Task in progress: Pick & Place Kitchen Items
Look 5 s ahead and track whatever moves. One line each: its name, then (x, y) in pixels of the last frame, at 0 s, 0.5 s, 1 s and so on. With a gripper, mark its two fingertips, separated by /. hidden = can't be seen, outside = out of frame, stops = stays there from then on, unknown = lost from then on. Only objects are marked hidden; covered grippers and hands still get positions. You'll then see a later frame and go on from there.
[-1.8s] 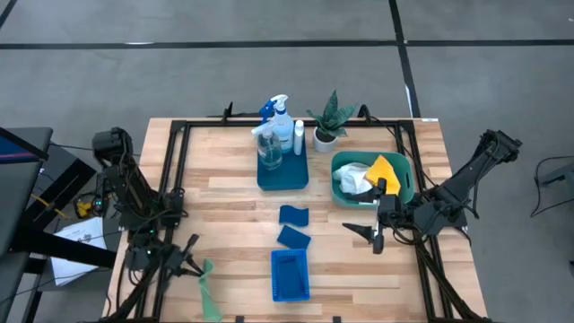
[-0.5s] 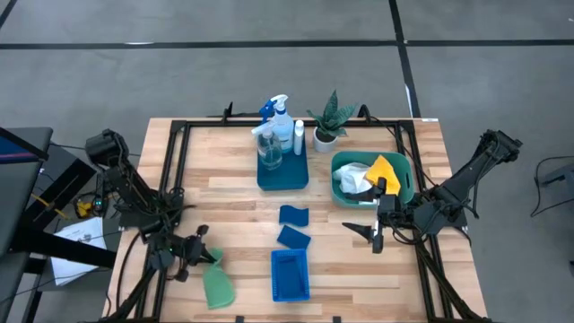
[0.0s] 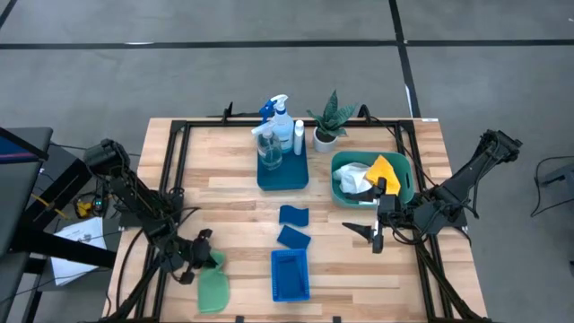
green cloth: (213, 284) (212, 283) (212, 283) (216, 286) (219, 289) (223, 287) (224, 284) (220, 280) (225, 270) (229, 260) (235, 253)
robot's left gripper: (215, 266)/(215, 266) (216, 264)/(212, 274) (218, 261)/(210, 278) (224, 262)/(217, 279) (227, 261)/(222, 277) (227, 262)/(224, 271) (225, 266)/(225, 268) (223, 266)/(223, 266) (226, 253)/(226, 253) (227, 243)/(227, 244) (222, 245)/(222, 245)

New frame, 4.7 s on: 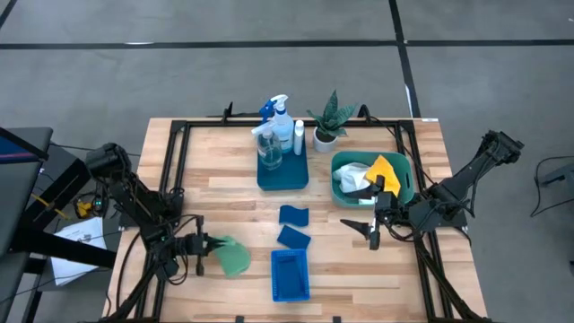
green cloth: (231, 256) (237, 252) (243, 247) (248, 243) (269, 238) (283, 229) (296, 223) (309, 220) (314, 231) stops
robot's left gripper: (227, 244)/(227, 244) (219, 252)/(219, 252) (226, 248)/(226, 248) (235, 232)/(235, 232) (261, 229)/(261, 229) (271, 220)/(271, 220) (283, 197)/(283, 197) (304, 207)/(304, 207) (310, 224)/(310, 224) stops
robot's right gripper: (340, 219)/(344, 195) (340, 219)/(344, 195) (340, 220)/(344, 196) (340, 223)/(343, 198) (341, 224)/(343, 199) (341, 224)/(343, 198) (333, 231)/(335, 203) (324, 232)/(327, 205) (323, 241)/(322, 213) (310, 238)/(310, 210) (310, 236)/(310, 210)

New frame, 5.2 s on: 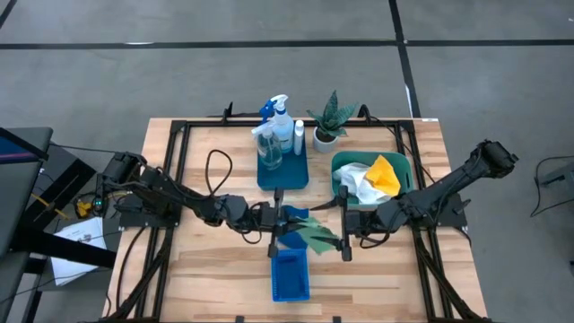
green cloth: (315, 235) (315, 234) (315, 234) (315, 233) (315, 233) (315, 232) (313, 231) (312, 229) (312, 226) (322, 214) (333, 198)
robot's left gripper: (310, 225)/(310, 225) (310, 225)/(310, 225) (310, 226)/(310, 226) (310, 227)/(310, 227) (310, 227)/(310, 227) (310, 227)/(310, 228) (310, 223)/(309, 232) (309, 217)/(307, 237) (286, 203)/(285, 223) (264, 181)/(269, 200) (255, 175)/(261, 193)
robot's right gripper: (310, 236)/(310, 210) (310, 235)/(310, 211) (310, 233)/(310, 213) (310, 226)/(310, 219) (310, 223)/(310, 223) (310, 223)/(310, 223) (310, 223)/(310, 223) (310, 223)/(310, 223) (310, 223)/(310, 223) (317, 206)/(317, 206) (334, 181)/(334, 181)

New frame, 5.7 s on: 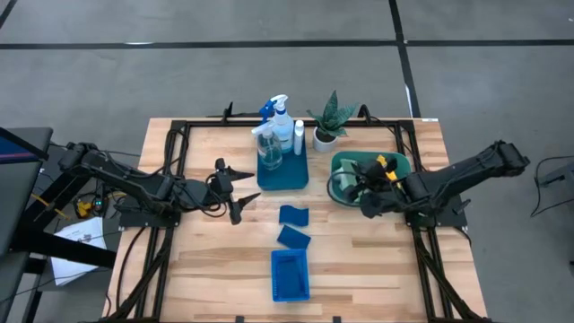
robot's left gripper: (255, 175)/(261, 193) (255, 175)/(261, 193) (255, 175)/(261, 193) (255, 175)/(261, 193) (255, 175)/(261, 193) (255, 175)/(261, 193) (255, 175)/(261, 193) (255, 175)/(261, 193) (255, 175)/(261, 193) (259, 186)/(261, 205) (275, 206)/(271, 220)
robot's right gripper: (352, 163)/(352, 163) (350, 161)/(350, 161) (348, 165)/(348, 165) (351, 168)/(351, 168) (357, 170)/(357, 170) (357, 172)/(357, 171) (355, 171)/(360, 167) (349, 171)/(361, 162) (343, 191)/(351, 178) (343, 218)/(345, 200) (343, 218)/(345, 200)

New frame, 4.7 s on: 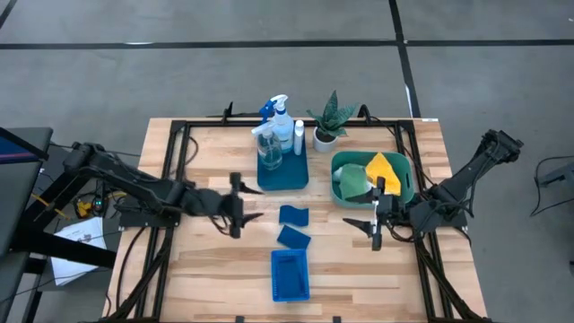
wavy blue sponge: (294, 215) (294, 215) (294, 215) (294, 215) (294, 215) (295, 215) (295, 214) (296, 211) (288, 238) (281, 268) (266, 290)
robot's left gripper: (264, 193)/(263, 212) (280, 209)/(274, 224) (282, 215)/(275, 229) (285, 215)/(278, 229) (284, 217)/(279, 227) (286, 216)/(281, 226) (284, 216)/(282, 220) (284, 215)/(283, 215) (276, 235)/(276, 235) (265, 259)/(265, 259) (253, 280)/(253, 280)

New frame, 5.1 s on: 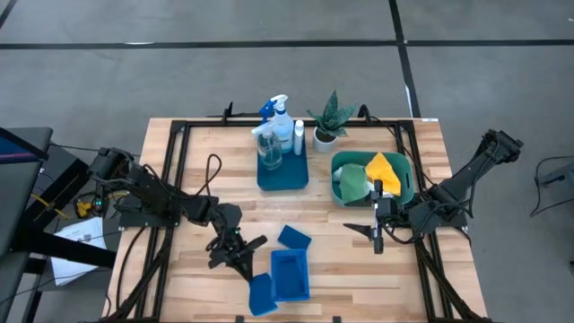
wavy blue sponge: (263, 294) (283, 299) (294, 297) (291, 285) (291, 283) (291, 279) stops
robot's left gripper: (251, 281)/(251, 281) (272, 288)/(272, 288) (282, 284)/(282, 284) (281, 273)/(281, 273) (280, 271)/(279, 271) (280, 268)/(279, 268) (280, 268)/(279, 268) (284, 265)/(280, 267) (284, 263)/(278, 266) (282, 267)/(276, 271) (289, 267)/(283, 271)

